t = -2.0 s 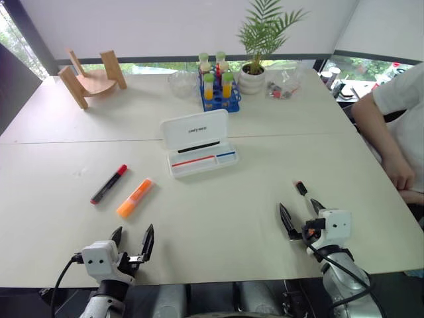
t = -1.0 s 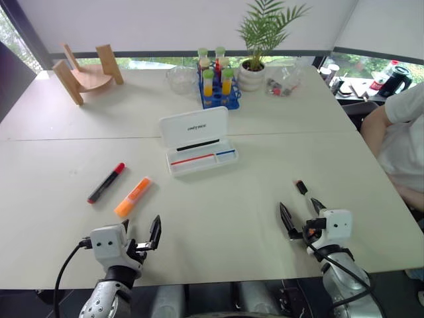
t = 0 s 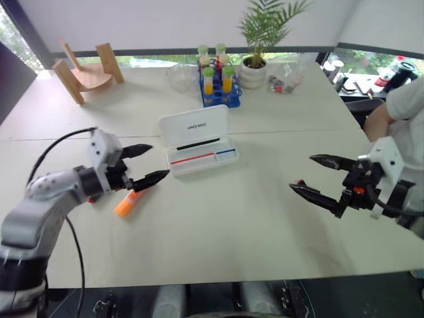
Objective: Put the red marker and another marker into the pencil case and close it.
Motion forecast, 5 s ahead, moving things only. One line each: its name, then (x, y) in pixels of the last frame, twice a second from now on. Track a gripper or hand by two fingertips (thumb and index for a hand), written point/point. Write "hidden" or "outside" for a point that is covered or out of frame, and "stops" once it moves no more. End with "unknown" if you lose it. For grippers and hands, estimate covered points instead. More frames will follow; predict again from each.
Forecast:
white plastic pencil case: (199, 143) (201, 139) (206, 145) (217, 176) stops
red-capped black marker: (108, 184) hidden hidden (108, 184) (108, 184) (108, 184) (108, 184) (117, 171) (187, 168) (210, 174) (213, 181)
left gripper: (152, 146)/(170, 171) (183, 157)/(192, 178) (200, 172)/(204, 183) (201, 203)/(203, 207) (184, 178)/(190, 193) (166, 153)/(178, 179) (120, 175)/(130, 179) (117, 169)/(124, 172) (187, 164)/(190, 171) (208, 160)/(208, 176) (208, 152)/(203, 180)
right gripper: (309, 157)/(290, 185) (294, 155)/(278, 185) (285, 152)/(271, 184) (288, 147)/(274, 179) (282, 148)/(269, 179) (277, 148)/(265, 180) (271, 144)/(261, 176) (272, 141)/(261, 174) (281, 135)/(268, 167) (288, 143)/(274, 175) (288, 158)/(277, 190)

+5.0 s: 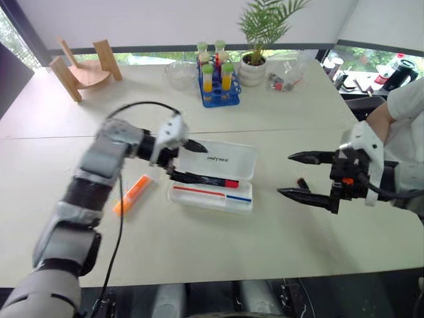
orange highlighter: (134, 196) (144, 187) (155, 178) (178, 174) (196, 195) (198, 199) stops
small black eraser: (303, 187) (303, 187) (303, 187) (303, 187) (303, 187) (303, 187) (303, 187) (301, 185) (287, 182) (265, 194) (242, 207)
plastic bottle with red label: (388, 75) (388, 75) (388, 75) (388, 75) (388, 75) (389, 76) (390, 79) (378, 72) hidden hidden hidden
left gripper: (208, 152)/(203, 180) (196, 155)/(194, 177) (184, 157)/(186, 175) (188, 166)/(190, 179) (207, 190)/(204, 204) (208, 179)/(201, 207) (170, 156)/(175, 187) (162, 157)/(172, 187) (157, 157)/(169, 187) (156, 160)/(167, 189) (154, 163)/(166, 191)
right gripper: (288, 158)/(277, 190) (287, 159)/(280, 193) (287, 161)/(283, 197) (287, 161)/(284, 197) (292, 163)/(286, 199) (299, 161)/(289, 194) (319, 160)/(297, 178) (304, 177)/(289, 185) (281, 177)/(278, 183) (258, 182)/(256, 201) (234, 188)/(233, 219)
human hand on the left: outside outside outside (361, 101)/(354, 96) (383, 79)/(379, 73) (389, 75)/(384, 69) (395, 100)/(385, 95) (392, 150)/(383, 148) (395, 114)/(384, 109) (398, 107)/(389, 103) (401, 99)/(394, 98)
human hand on the right: outside outside outside outside outside outside outside (395, 72)/(383, 70) (406, 96)/(397, 103) (411, 114)/(403, 120) (415, 131)/(409, 137)

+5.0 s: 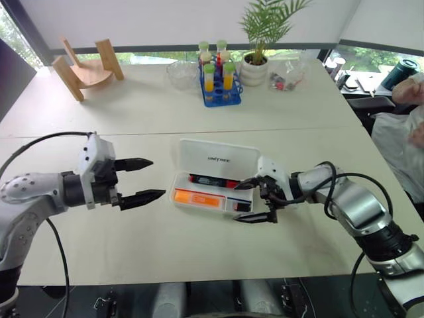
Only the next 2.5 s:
white plastic pencil case: (216, 178) (216, 178) (216, 178) (214, 185) (213, 192) (213, 192)
left gripper: (154, 163)/(166, 191) (142, 138)/(156, 157) (178, 130)/(180, 133) (196, 159)/(197, 162) (196, 183)/(197, 186) (191, 177)/(192, 180)
right gripper: (234, 188)/(233, 219) (255, 151)/(250, 185) (272, 146)/(264, 180) (279, 147)/(270, 181) (278, 150)/(268, 184) (278, 152)/(268, 186)
human hand on the left: (401, 99)/(394, 98) (409, 114)/(405, 111) (416, 116)/(412, 113) (419, 116)/(416, 113) (421, 116)/(418, 113) outside

